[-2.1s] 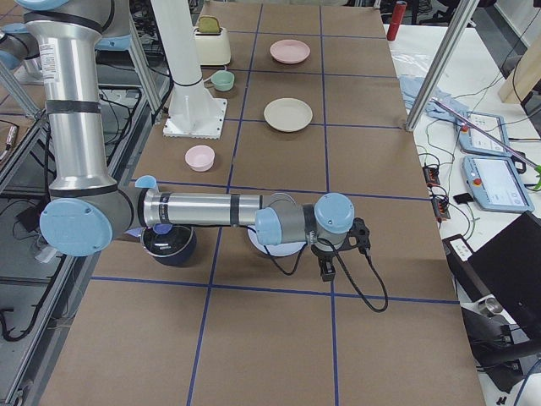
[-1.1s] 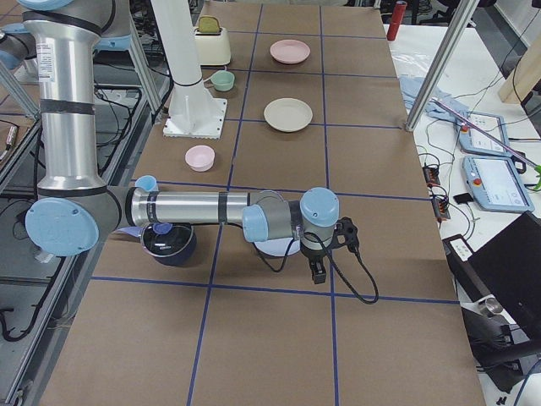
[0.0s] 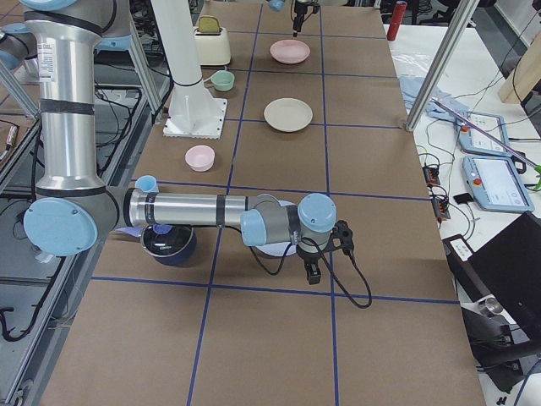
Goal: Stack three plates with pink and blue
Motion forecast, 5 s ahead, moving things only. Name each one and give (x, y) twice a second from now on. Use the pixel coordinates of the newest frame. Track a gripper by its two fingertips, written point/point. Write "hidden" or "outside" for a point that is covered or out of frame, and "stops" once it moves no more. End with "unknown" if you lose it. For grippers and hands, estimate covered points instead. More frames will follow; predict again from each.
pink plate: (290, 52) (290, 52) (290, 52) (293, 55) (294, 60) (289, 76) (283, 92) (283, 102) (287, 109) (288, 113) (288, 113)
left gripper: (295, 37)/(295, 35) (292, 42)/(292, 39) (290, 46)/(290, 43) (293, 47)/(293, 45) (294, 50)/(294, 49) (289, 66)/(289, 64) (283, 81)/(283, 79) (282, 87)/(282, 84) stops
right gripper: (314, 283)/(314, 278) (313, 283)/(313, 278) (312, 283)/(312, 278) (312, 281)/(312, 275) (312, 278)/(312, 272) (310, 272)/(310, 267) (308, 267)/(308, 262) (304, 261)/(304, 256) (301, 257)/(301, 251) (297, 259)/(297, 253) (297, 261)/(297, 254)

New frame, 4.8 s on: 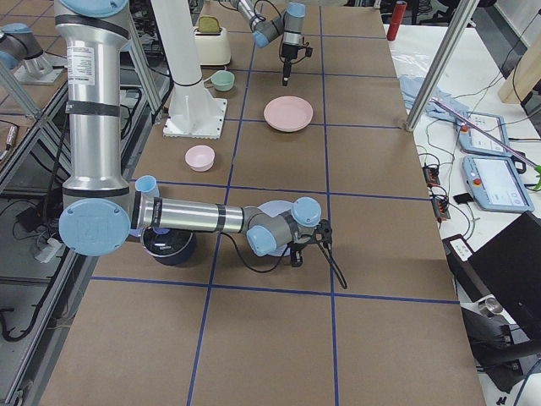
light blue plate: (278, 229) (286, 214) (293, 199) (298, 155) (295, 112) (286, 105) (287, 109) stops
left gripper: (285, 86)/(286, 84) (286, 84)/(287, 81) (288, 82)/(288, 79) (291, 69)/(291, 66) (294, 55)/(294, 53) (295, 54)/(295, 52) (295, 55)/(295, 52) outside outside outside outside
right gripper: (296, 266)/(296, 260) (298, 249)/(298, 244) (300, 232)/(300, 228) (295, 183)/(295, 179) (284, 133)/(284, 130) (272, 123)/(272, 120) (271, 124)/(272, 120) (283, 151)/(284, 147) (300, 191)/(301, 187) (317, 231)/(317, 226) (321, 254)/(321, 249)

